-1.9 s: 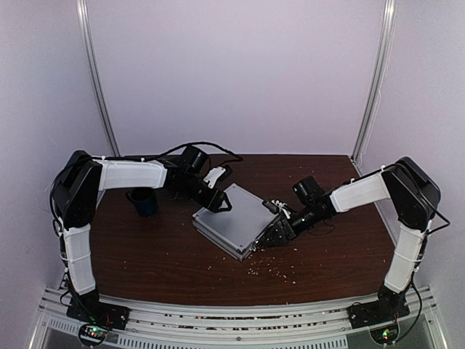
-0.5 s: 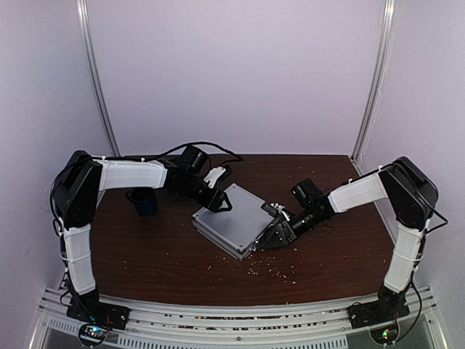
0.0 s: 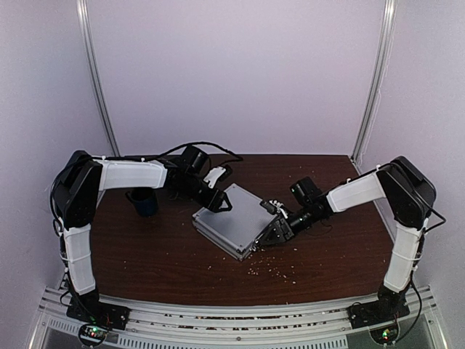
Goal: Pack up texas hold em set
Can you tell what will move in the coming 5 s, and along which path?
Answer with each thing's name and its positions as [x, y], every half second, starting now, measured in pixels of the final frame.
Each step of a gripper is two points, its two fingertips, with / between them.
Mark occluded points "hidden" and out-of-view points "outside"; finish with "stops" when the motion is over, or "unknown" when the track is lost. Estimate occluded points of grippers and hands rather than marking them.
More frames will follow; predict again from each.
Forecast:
left gripper: [230, 210]/[232, 207] [230, 210]/[232, 207] [230, 209]/[232, 207] [231, 209]/[233, 207] [231, 209]/[233, 207] [218, 206]/[220, 203] [215, 210]/[217, 207] stops
right gripper: [256, 246]/[255, 242] [256, 245]/[255, 242] [256, 245]/[254, 242] [256, 242]/[255, 239] [256, 242]/[255, 239] [264, 238]/[262, 234] [261, 243]/[260, 239] [258, 247]/[256, 242] [257, 246]/[255, 242] stops

